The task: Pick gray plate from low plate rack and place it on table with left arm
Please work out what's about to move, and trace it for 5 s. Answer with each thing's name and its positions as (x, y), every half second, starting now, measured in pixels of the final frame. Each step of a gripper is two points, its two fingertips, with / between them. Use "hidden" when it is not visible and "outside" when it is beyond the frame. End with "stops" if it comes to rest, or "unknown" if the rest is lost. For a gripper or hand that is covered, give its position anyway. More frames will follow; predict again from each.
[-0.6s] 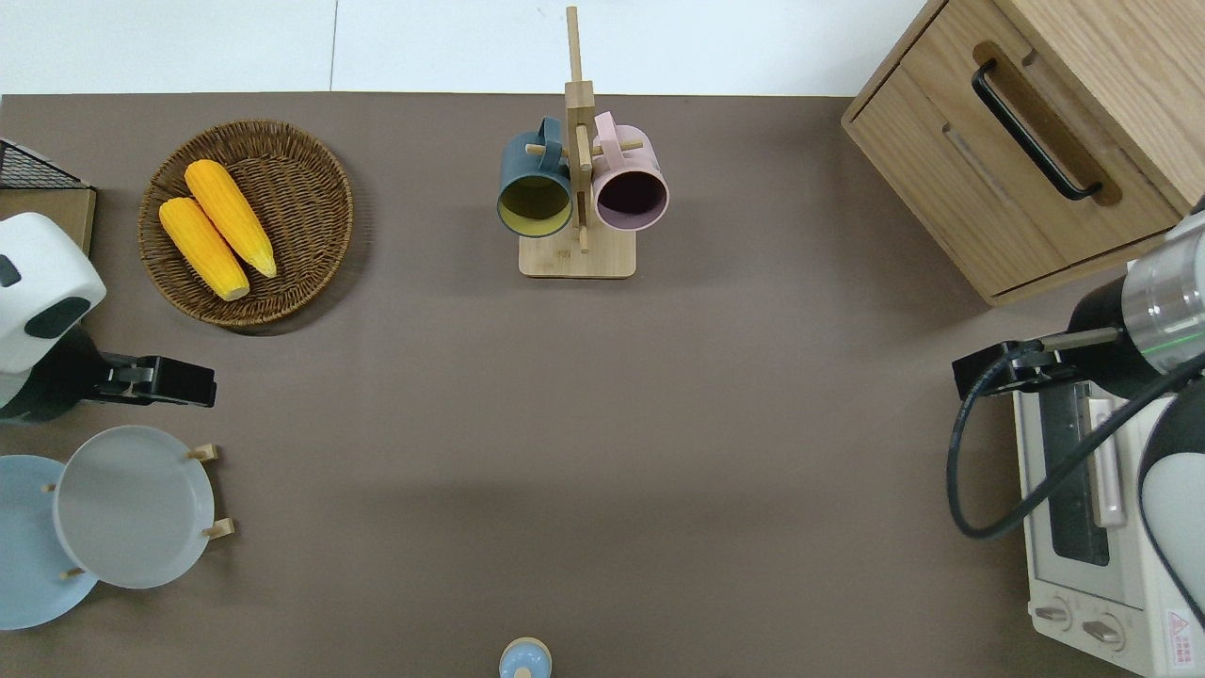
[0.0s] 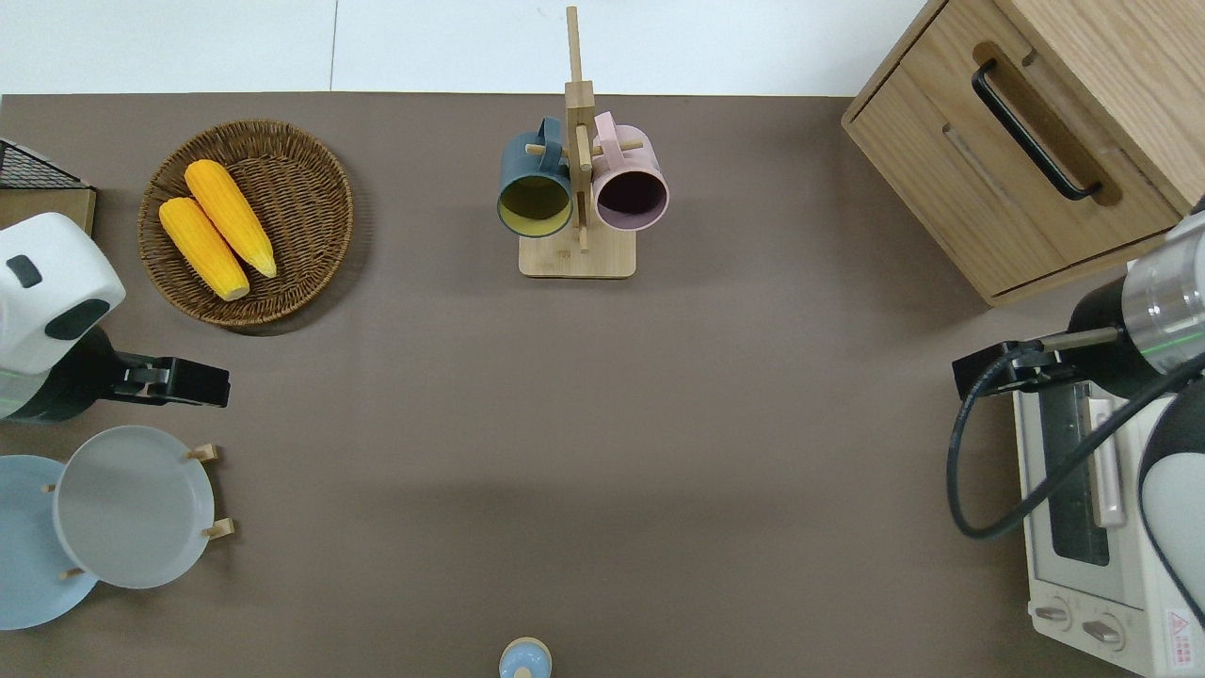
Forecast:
left gripper: (228, 382)/(228, 395) (221, 382)/(221, 395) (210, 389)/(209, 401) (169, 433)/(165, 442) (119, 467)/(111, 472) (104, 479)/(97, 483) (95, 489)/(87, 493) stops

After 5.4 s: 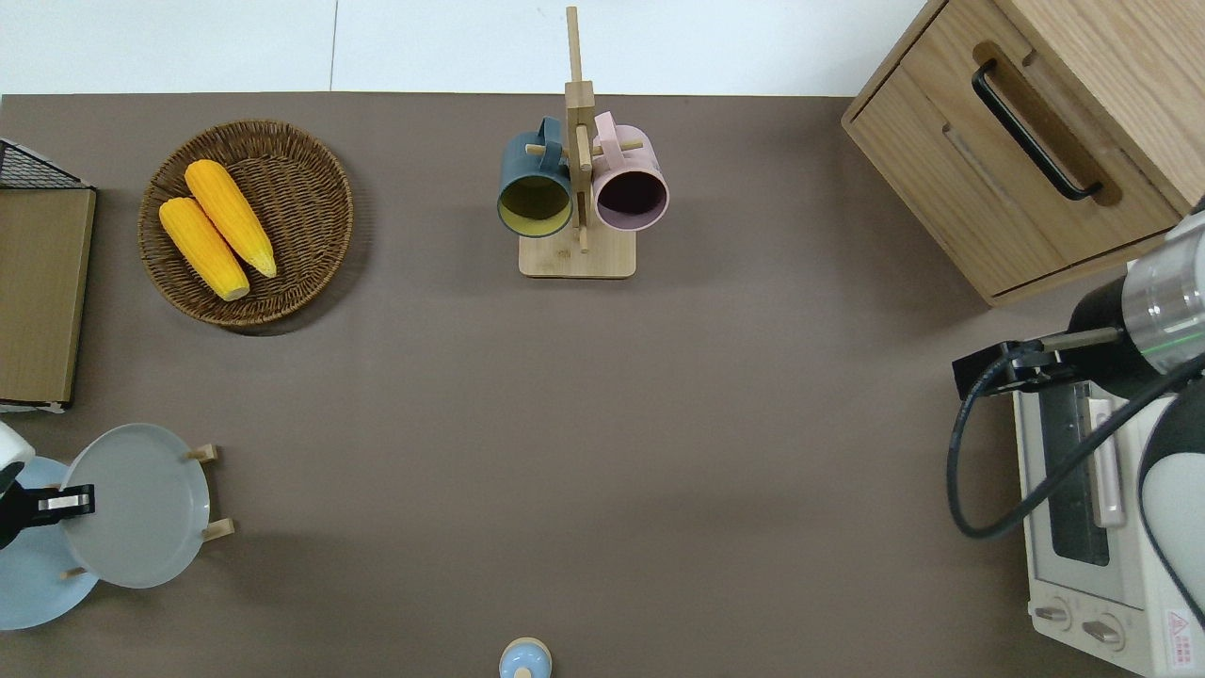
gray plate: (134, 505) (67, 524) (154, 507) (264, 496) (320, 484) (355, 484) (365, 490) stops
left gripper: (94, 497)/(90, 501) (9, 508)/(6, 512) (98, 497)/(94, 501) (213, 481)/(209, 485) (273, 467)/(269, 473) (312, 467)/(308, 473) (324, 469)/(320, 475) (330, 470)/(321, 474) (311, 456)/(301, 461) (251, 422)/(243, 430) (204, 397)/(200, 404)

